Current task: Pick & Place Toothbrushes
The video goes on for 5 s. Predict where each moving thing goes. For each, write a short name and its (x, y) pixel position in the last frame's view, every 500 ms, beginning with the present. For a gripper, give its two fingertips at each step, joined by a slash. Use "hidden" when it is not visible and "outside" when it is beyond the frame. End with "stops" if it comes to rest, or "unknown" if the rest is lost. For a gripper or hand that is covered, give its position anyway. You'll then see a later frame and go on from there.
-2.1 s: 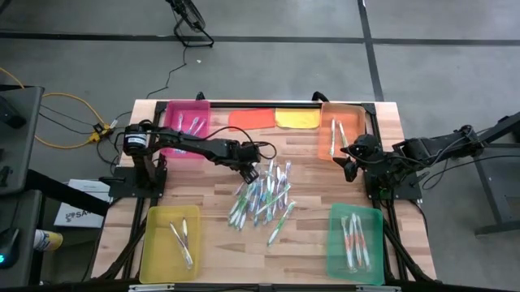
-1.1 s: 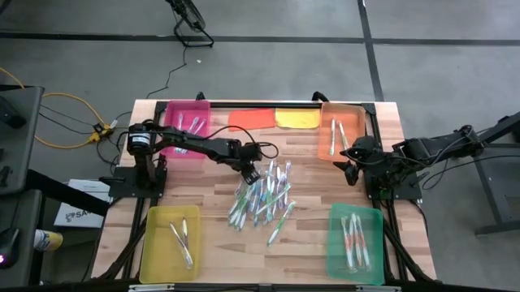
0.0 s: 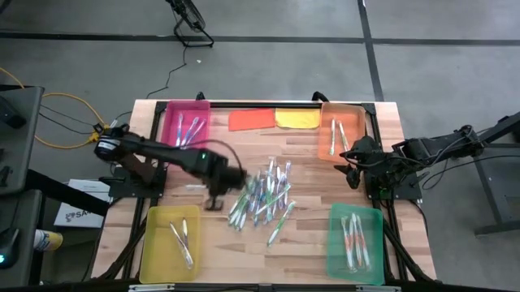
wrapped brown toothbrush: (208, 187) (176, 223) hidden hidden (169, 238) stops
robot's left gripper: (222, 190)/(222, 191) (191, 228)/(191, 228) (172, 245)/(171, 245) (179, 239)/(169, 242) (219, 205)/(217, 214) (250, 179)/(253, 188) (255, 182)/(258, 191) (254, 182)/(256, 191) (248, 180)/(252, 189) (250, 185)/(253, 193) (252, 189)/(253, 191)

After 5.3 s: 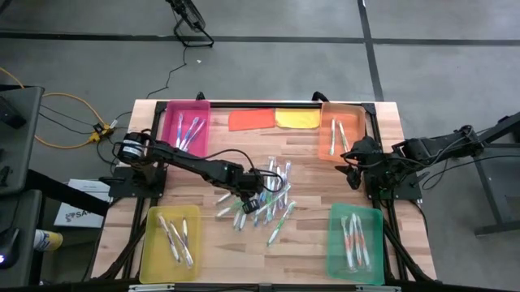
wrapped green toothbrush: (238, 204) (265, 176) (289, 141) (293, 130) (293, 127) (292, 128) (314, 126) (336, 125) (341, 132) stops
robot's left gripper: (254, 192)/(254, 192) (285, 163)/(285, 163) (303, 130)/(303, 130) (301, 114)/(301, 114) (298, 117)/(298, 117) (298, 118)/(298, 118) (288, 98)/(286, 108) (275, 96)/(273, 105) (273, 98)/(271, 108) (268, 105)/(266, 113) (258, 120)/(256, 128)
robot's right gripper: (335, 167)/(341, 156) (333, 167)/(337, 157) (319, 158)/(324, 146) (300, 135)/(307, 124) (288, 128)/(295, 118) (289, 125)/(290, 124) (306, 118)/(307, 118) (339, 121)/(340, 121) (345, 126)/(347, 127) (341, 126)/(349, 128) (333, 128)/(342, 129)

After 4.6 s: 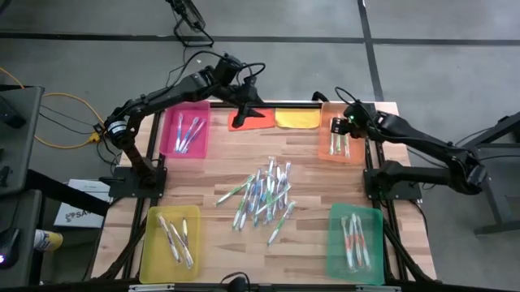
wrapped green toothbrush: (235, 191) (235, 191) (235, 191) (235, 191) (235, 191) (235, 191) (235, 191) (235, 191) (236, 190) (239, 188) (245, 180)
robot's left gripper: (266, 107)/(264, 116) (257, 127)/(255, 135) (246, 154)/(246, 162) (237, 173)/(237, 182) (231, 177)/(232, 185) (227, 187)/(230, 194) (226, 188)/(229, 196) (227, 189)/(230, 196) (227, 190)/(230, 197) (228, 193)/(228, 193) (231, 183)/(231, 184)
robot's right gripper: (340, 127)/(349, 129) (331, 130)/(339, 130) (321, 153)/(327, 149) (324, 175)/(328, 169) (326, 181)/(329, 174) stops

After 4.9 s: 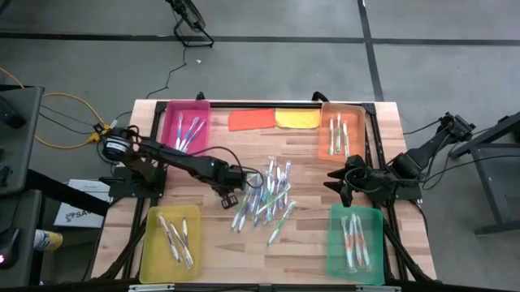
wrapped green toothbrush: (240, 183) (265, 165) (272, 150) (279, 134) (280, 132) (279, 128) (298, 125) (321, 123) (331, 127) (332, 134) (331, 135)
robot's left gripper: (229, 187)/(229, 188) (260, 170)/(260, 170) (277, 154)/(277, 155) (278, 139)/(278, 139) (277, 139)/(277, 140) (275, 134)/(275, 135) (280, 131)/(279, 135) (268, 116)/(267, 128) (265, 115)/(265, 126) (258, 125)/(258, 135) (244, 155)/(240, 165)
robot's right gripper: (324, 183)/(328, 175) (324, 183)/(327, 175) (314, 169)/(318, 161) (295, 151)/(299, 144) (278, 138)/(280, 130) (278, 126)/(279, 122) (281, 117)/(281, 117) (317, 108)/(317, 108) (342, 120)/(343, 120) (343, 122)/(350, 124) (333, 130)/(341, 131)

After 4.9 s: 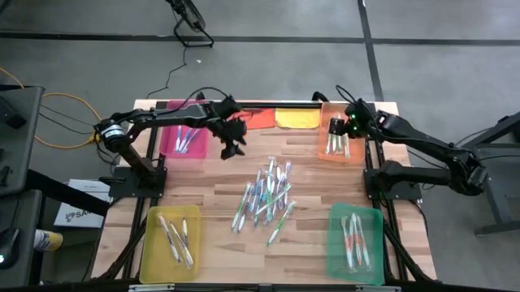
wrapped green toothbrush: (240, 207) (240, 207) (240, 207) (240, 207) (240, 207) (239, 205) (238, 200) (250, 176) (280, 136) (280, 123) (281, 121)
robot's left gripper: (246, 145)/(244, 155) (241, 173)/(240, 185) (236, 183)/(242, 194) (240, 188)/(246, 198) (239, 188)/(245, 198) (238, 190)/(243, 200) (238, 195)/(239, 196) (265, 170)/(265, 170) (290, 130)/(290, 130) (287, 117)/(287, 117) (286, 120)/(286, 120)
robot's right gripper: (334, 128)/(343, 129) (327, 143)/(333, 141) (323, 160)/(329, 157) (323, 172)/(329, 169) (324, 176)/(329, 172) (322, 178)/(327, 174) (322, 178)/(327, 174) (311, 177)/(315, 171) (294, 150)/(299, 142) (283, 127)/(288, 119) (273, 123)/(276, 117)

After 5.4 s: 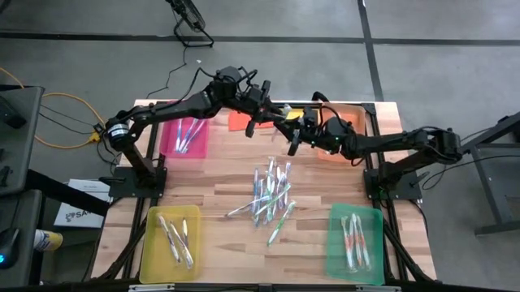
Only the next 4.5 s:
wrapped green toothbrush: (281, 122) (297, 120) (331, 122) (334, 134) (333, 137) stops
robot's left gripper: (286, 116)/(285, 120) (271, 100)/(268, 111) (257, 105)/(256, 115) (248, 130)/(246, 139) (248, 164)/(245, 174) (246, 183)/(245, 194) (244, 199)/(243, 213) (242, 204)/(242, 217) (241, 211)/(241, 213) (235, 210)/(236, 211)
robot's right gripper: (274, 121)/(274, 120) (288, 120)/(289, 119) (330, 118)/(331, 118) (342, 125)/(348, 126) (333, 134)/(343, 134) (331, 146)/(338, 143) (328, 159)/(335, 154) (328, 166)/(334, 161) (328, 175)/(334, 169) (325, 190)/(329, 183)

